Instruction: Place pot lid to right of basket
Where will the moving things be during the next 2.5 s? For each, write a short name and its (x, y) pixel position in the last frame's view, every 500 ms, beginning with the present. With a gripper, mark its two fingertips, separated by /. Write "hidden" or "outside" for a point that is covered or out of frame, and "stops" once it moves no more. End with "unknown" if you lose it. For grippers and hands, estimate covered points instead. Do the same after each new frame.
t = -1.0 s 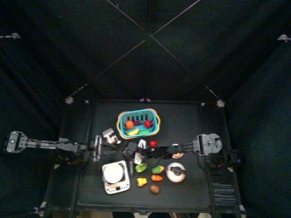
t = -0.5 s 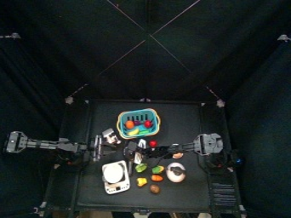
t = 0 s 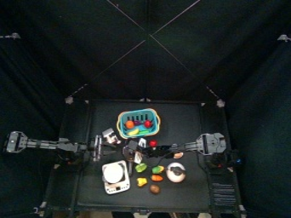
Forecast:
round pot lid: (130, 152) (131, 152) (133, 151) (145, 147) (161, 143) (170, 139)
robot's right gripper: (128, 154)/(130, 147) (129, 153)/(131, 146) (129, 152)/(132, 145) (142, 149)/(145, 143) (158, 146)/(161, 140) (164, 137)/(169, 132)

